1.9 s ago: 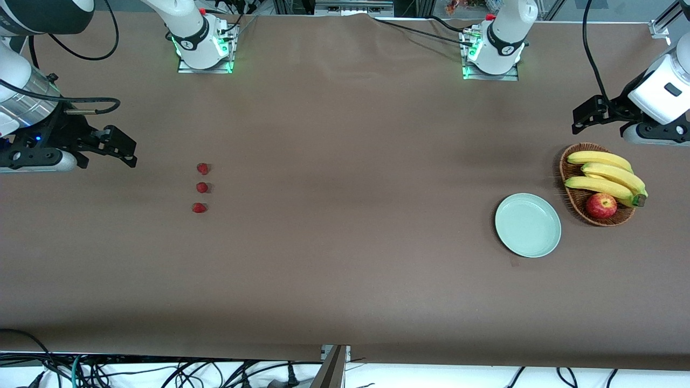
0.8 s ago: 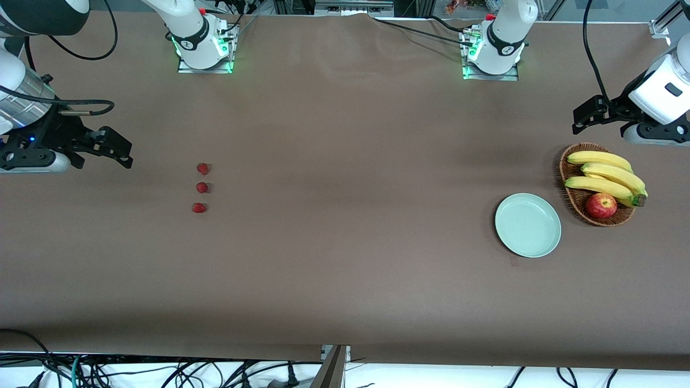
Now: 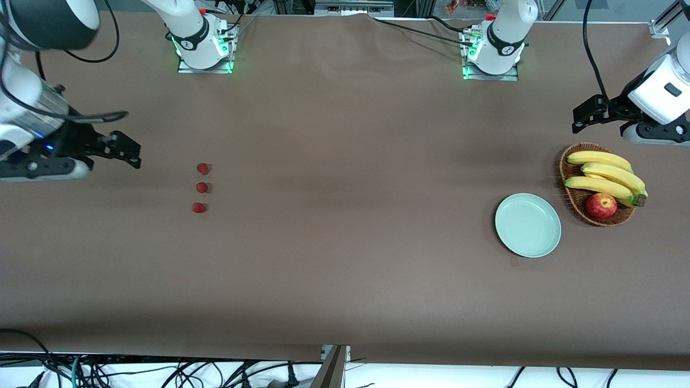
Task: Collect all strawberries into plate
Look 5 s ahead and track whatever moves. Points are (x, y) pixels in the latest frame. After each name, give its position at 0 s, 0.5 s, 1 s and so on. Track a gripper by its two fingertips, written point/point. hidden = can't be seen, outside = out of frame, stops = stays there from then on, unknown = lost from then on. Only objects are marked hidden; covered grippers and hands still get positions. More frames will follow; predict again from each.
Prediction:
red strawberry: (199, 208) (199, 208) (199, 208) (199, 208) hidden hidden (207, 205) (207, 205) (207, 205) (207, 205) (219, 209)
robot's right gripper: (96, 167)/(138, 165) (131, 184)/(168, 180) (165, 213)/(197, 210) (182, 217)/(210, 215) (189, 213)/(212, 211) (195, 212)/(208, 211) (209, 218)/(218, 217) (207, 214)/(222, 213) (192, 210)/(210, 209) (197, 209)/(208, 208) (210, 213)/(219, 213)

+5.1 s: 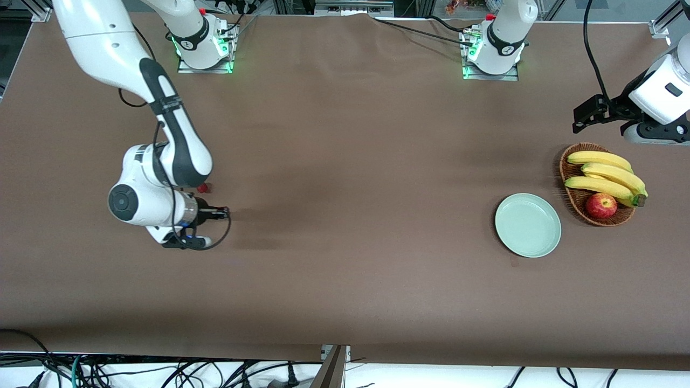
red strawberry: (222, 210) (301, 212) hidden hidden (441, 217) (455, 219) (459, 209) hidden hidden hidden hidden
robot's left gripper: (575, 129)/(619, 131) (575, 129)/(619, 131) (575, 128)/(619, 131) (575, 128)/(619, 130) (573, 128)/(616, 130) (529, 148)/(568, 153) (481, 197)/(514, 205) (450, 210)/(478, 218) (443, 206)/(470, 215) (450, 209)/(461, 212) (459, 209)/(469, 213)
robot's right gripper: (219, 216)/(228, 216) (293, 216)/(302, 218) (384, 204)/(392, 207) (413, 190)/(421, 193) (404, 196)/(417, 201) (339, 210)/(358, 214) (225, 216)/(245, 215) (191, 196)/(209, 194) (191, 190)/(208, 188) (202, 193)/(211, 192) (264, 205)/(274, 206)

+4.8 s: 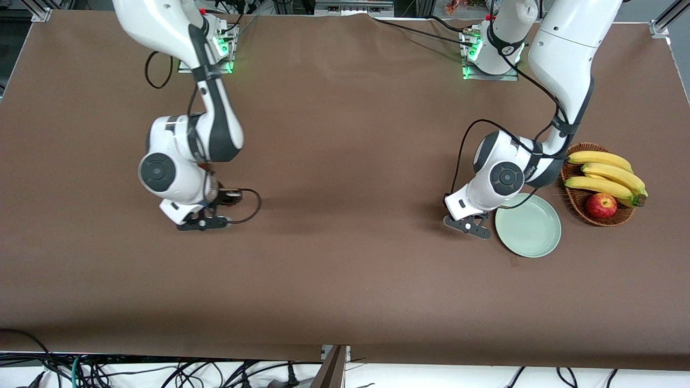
red strawberry: hidden (321, 207) (376, 200) (379, 206) (378, 206) (378, 206) hidden hidden hidden hidden hidden
red strawberry: (203, 168) (203, 168) (203, 168) (203, 168) (203, 168) hidden hidden hidden (203, 168) (210, 176) (252, 198)
robot's left gripper: (451, 210)/(461, 213) (484, 211)/(495, 215) (531, 219)/(541, 224) (523, 215)/(542, 227) (507, 211)/(533, 226) (440, 207)/(468, 219) (380, 209)/(408, 214) (366, 204)/(393, 204) (368, 205)/(391, 203) (379, 209)/(388, 208) (430, 212)/(441, 212)
robot's right gripper: (221, 202)/(230, 201) (311, 206)/(320, 208) (370, 196)/(378, 198) (370, 194)/(385, 198) (316, 190)/(342, 196) (226, 184)/(253, 184) (192, 172)/(215, 172) (193, 170)/(212, 170) (193, 169)/(209, 169) (198, 172)/(207, 172) (244, 198)/(254, 198)

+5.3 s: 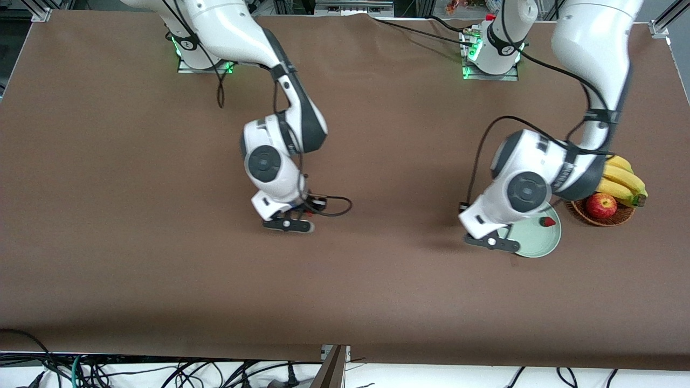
red strawberry: (305, 213) (362, 210) (382, 202) (382, 203) (382, 203) (382, 203) hidden hidden hidden hidden hidden
robot's left gripper: (474, 215)/(486, 217) (522, 222)/(532, 228) (514, 223)/(525, 232) (496, 216)/(520, 233) (430, 207)/(459, 215) (380, 202)/(409, 203) (372, 202)/(398, 202) (379, 202)/(388, 202) (404, 209)/(414, 208) (468, 214)/(478, 216) (527, 223)/(536, 228)
robot's right gripper: (305, 210)/(315, 211) (368, 206)/(377, 208) (371, 200)/(388, 205) (324, 198)/(355, 204) (235, 191)/(268, 196) (156, 158)/(192, 160) (108, 142)/(148, 142) (96, 140)/(139, 137) (93, 143)/(136, 140) (87, 154)/(131, 151) (88, 156)/(132, 153)

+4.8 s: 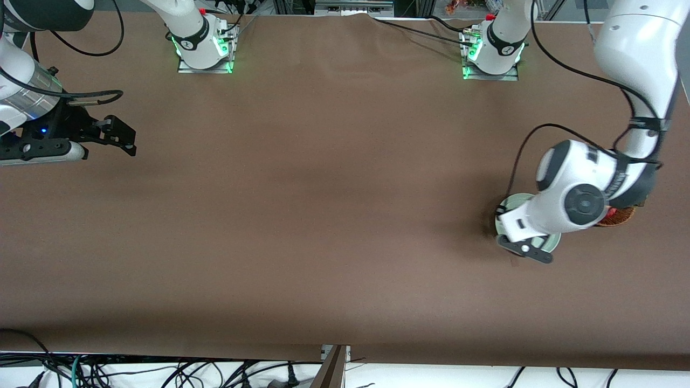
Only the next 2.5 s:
robot's left gripper: (503, 221)/(513, 225) (527, 228)/(535, 234) (522, 226)/(542, 241) (528, 206)/(561, 223) (554, 176)/(596, 188) (570, 156)/(616, 165)

